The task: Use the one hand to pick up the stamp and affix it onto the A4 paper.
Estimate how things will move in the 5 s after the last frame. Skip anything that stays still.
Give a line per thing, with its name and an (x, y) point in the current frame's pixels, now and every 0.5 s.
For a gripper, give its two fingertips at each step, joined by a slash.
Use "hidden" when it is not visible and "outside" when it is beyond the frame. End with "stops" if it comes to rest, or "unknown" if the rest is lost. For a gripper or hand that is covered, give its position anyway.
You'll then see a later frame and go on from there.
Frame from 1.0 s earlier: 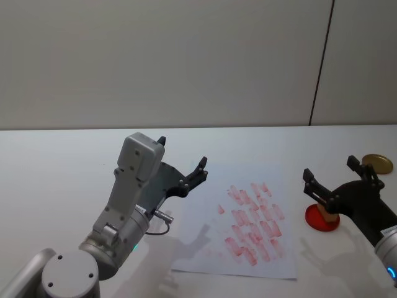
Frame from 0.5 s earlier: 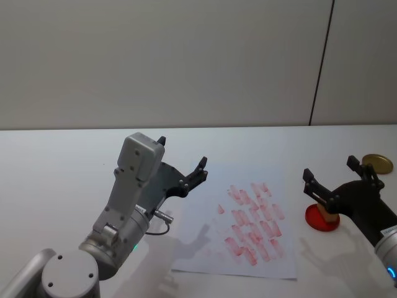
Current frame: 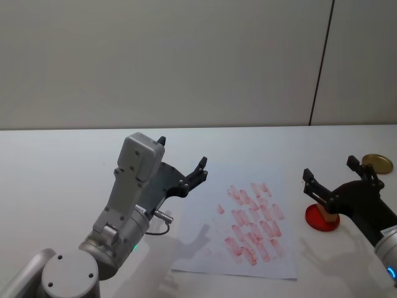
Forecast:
wooden stamp: (328, 209) (326, 208) (326, 208) (326, 208) (328, 209) (327, 210) (326, 207) (325, 199) (319, 178) (299, 162) (279, 164)
robot's right gripper: (304, 173)/(345, 160) (309, 176)/(349, 165) (315, 188)/(353, 181) (310, 194)/(344, 188) (312, 197)/(329, 194) (314, 199)/(322, 197) (313, 203)/(321, 201) (312, 196)/(320, 194) (308, 165)/(316, 162) (284, 152)/(292, 149) (268, 155)/(275, 152)

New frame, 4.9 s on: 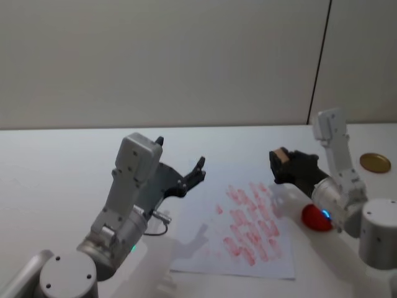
wooden stamp: (282, 163) (271, 168) (266, 170) (264, 171) (263, 171) (263, 169) (260, 156) (264, 125) (292, 142) (313, 181) (321, 204)
robot's right gripper: (270, 154)/(278, 151) (259, 159)/(266, 156) (256, 163)/(262, 160) (254, 165)/(261, 163) (254, 167)/(260, 165) (253, 166)/(259, 163) (249, 147)/(256, 143) (254, 115)/(261, 111) (282, 133)/(290, 130) (303, 172)/(311, 169) (310, 194)/(319, 191)

